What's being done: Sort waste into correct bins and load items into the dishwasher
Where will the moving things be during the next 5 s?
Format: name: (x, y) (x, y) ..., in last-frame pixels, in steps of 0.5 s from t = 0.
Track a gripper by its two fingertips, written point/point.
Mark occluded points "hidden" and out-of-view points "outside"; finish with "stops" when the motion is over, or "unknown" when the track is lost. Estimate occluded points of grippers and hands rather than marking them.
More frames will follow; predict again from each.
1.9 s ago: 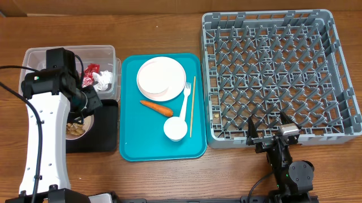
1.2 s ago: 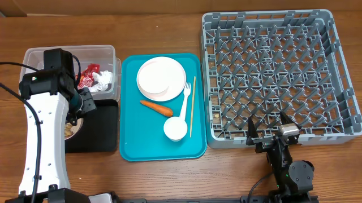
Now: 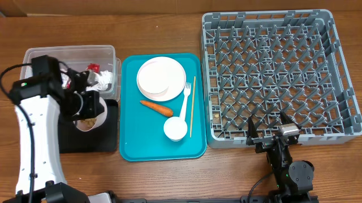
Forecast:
pink bowl: (89, 113) (82, 114) (87, 118) (89, 112) (91, 106) (84, 108) (72, 112) (68, 113) (72, 112) stops
rice and peanuts: (87, 120) (81, 121) (81, 137) (83, 137) (88, 135) (90, 134) (89, 133) (87, 133) (86, 133) (84, 133) (81, 133)
robot's left gripper: (103, 109)/(103, 109) (88, 108)/(89, 108) (92, 116)/(92, 116) (94, 110)/(94, 110) (94, 105)/(94, 105) (93, 106)/(93, 106) (68, 113)/(68, 113) (70, 112)/(70, 112) (75, 112)/(75, 112) stops

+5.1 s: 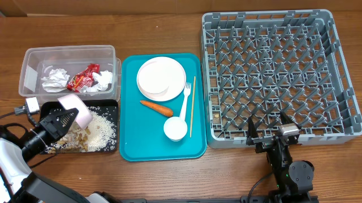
pink bowl: (75, 111) (81, 110) (85, 107) (86, 108) (94, 111) (117, 114) (131, 115) (135, 120) (137, 124) (138, 126) (139, 127)
robot's left gripper: (76, 110)/(76, 110) (81, 109)/(81, 109) (86, 106)/(86, 106) (87, 107)/(87, 107) (95, 110)/(95, 110) (120, 113)/(120, 113) (140, 115)/(140, 115) (151, 120)/(151, 120) (153, 124)/(153, 124) (150, 126)/(152, 126) (141, 124)/(160, 124)

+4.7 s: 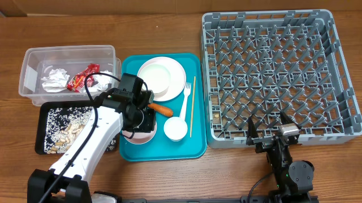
robot's left gripper: (149, 126)/(153, 126) (140, 122)/(162, 122) (146, 81)/(173, 78) (164, 90)/(178, 86) (169, 103)/(177, 100) (167, 107)/(174, 104) (160, 110)/(168, 104) (160, 113)/(168, 107) (160, 115)/(168, 108) (162, 113)/(167, 109) (161, 117)/(166, 113)

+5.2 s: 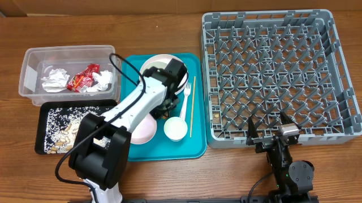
orange carrot: (156, 108) (154, 95) hidden (100, 96) (83, 100) (79, 108) (80, 119) (82, 123) (86, 121) (89, 119) (89, 119)
robot's left gripper: (158, 113)/(163, 109) (158, 97)/(163, 93) (141, 95)/(146, 91) (101, 96)/(106, 90) (87, 101)/(91, 94) (83, 110)/(87, 103) (83, 125)/(86, 119) (89, 128)/(91, 122) (90, 128)/(92, 119) (91, 130)/(95, 116) (107, 122)/(109, 118)

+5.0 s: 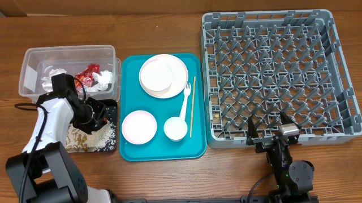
robot's left gripper: (107, 122)/(109, 119) (105, 114)/(105, 113) (129, 110)/(129, 110) (157, 112)/(158, 112) (159, 119)/(170, 117) (156, 125)/(167, 123) (157, 126)/(169, 123) (166, 129)/(178, 128) (164, 127)/(176, 127) (161, 126)/(174, 125) (161, 128)/(174, 127)

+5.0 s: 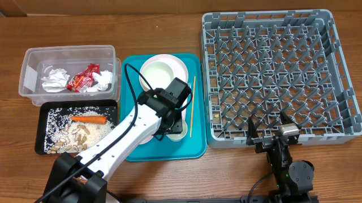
white cup: (175, 129) (175, 129) (176, 129) (176, 129) (169, 115) (179, 104) (187, 108) stops
robot's left gripper: (161, 128)/(174, 127) (161, 131)/(173, 130) (166, 131)/(168, 130) (166, 130)/(166, 130) (160, 117)/(160, 117) (170, 101)/(170, 101) (182, 104)/(182, 104) stops
robot's right gripper: (250, 119)/(281, 113) (250, 119)/(281, 113) (250, 119)/(281, 113) (250, 119)/(281, 113) (250, 119)/(280, 113) (250, 119)/(281, 113) (250, 119)/(281, 113) (249, 119)/(280, 113) (232, 131)/(254, 119) (232, 137)/(251, 123) (222, 114)/(240, 110)

